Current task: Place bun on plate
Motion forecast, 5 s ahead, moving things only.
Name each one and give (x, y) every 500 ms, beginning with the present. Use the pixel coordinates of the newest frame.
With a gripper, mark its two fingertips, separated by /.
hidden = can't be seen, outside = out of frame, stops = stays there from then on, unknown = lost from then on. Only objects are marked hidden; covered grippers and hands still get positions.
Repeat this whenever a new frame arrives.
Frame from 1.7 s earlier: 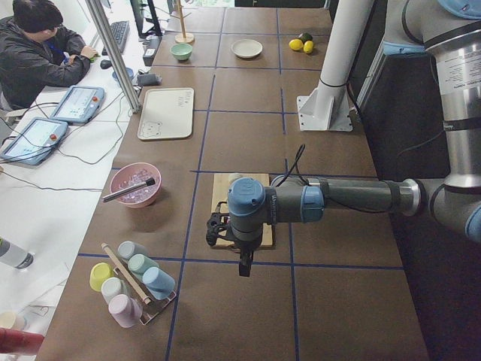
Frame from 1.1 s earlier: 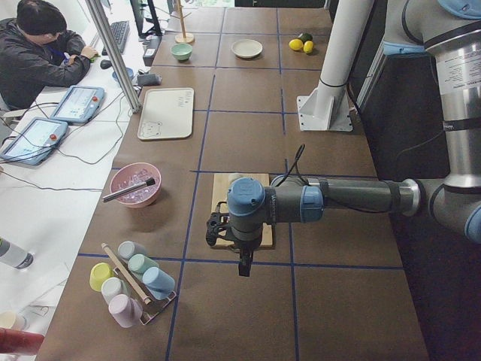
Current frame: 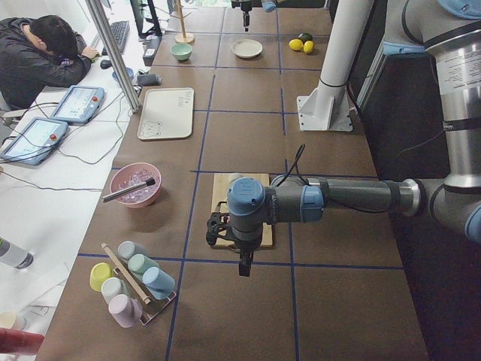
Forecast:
cream round plate: (247, 49) (246, 49) (245, 50) (244, 50) (237, 58) (234, 76) (236, 96) (240, 105) (242, 109) stops
robot's left gripper: (247, 271)/(251, 243) (247, 271)/(251, 243) (247, 270)/(251, 243) (247, 271)/(251, 243) (247, 271)/(251, 243) (247, 271)/(251, 243) (247, 271)/(251, 243) (248, 271)/(252, 244) (247, 271)/(252, 244) (246, 270)/(250, 243) (234, 263)/(240, 236)
robot's right gripper: (246, 31)/(244, 26) (246, 40)/(245, 35) (246, 42)/(246, 40) (242, 42)/(242, 41) (236, 45)/(236, 45) (232, 68)/(233, 68) (239, 92)/(239, 92) (243, 98)/(243, 98) (238, 94)/(240, 89) (226, 66)/(229, 59) (229, 38)/(227, 29)

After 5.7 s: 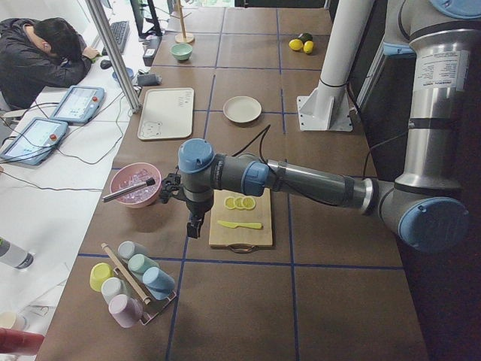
small white bun: hidden hidden (236, 180) (236, 180) (236, 180) (236, 180) (239, 151) (242, 122) (243, 114) (243, 112) (243, 110)
robot's left gripper: (198, 236)/(208, 212) (203, 207)/(212, 186) (220, 189)/(222, 170) (231, 187)/(231, 171) (238, 189)/(238, 174) (238, 183)/(238, 178) (234, 156)/(234, 155) (242, 124)/(242, 123) (246, 107)/(245, 106) (245, 111)/(243, 107) (245, 112)/(242, 101)

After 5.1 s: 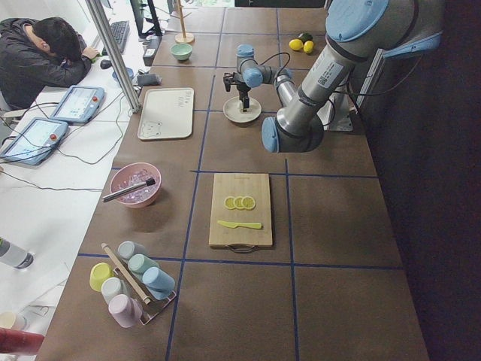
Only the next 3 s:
robot's left gripper: (245, 112)/(242, 101) (242, 111)/(240, 100) (235, 128)/(238, 115) (219, 170)/(227, 153) (218, 232)/(225, 208) (225, 266)/(230, 239) (226, 270)/(231, 243)

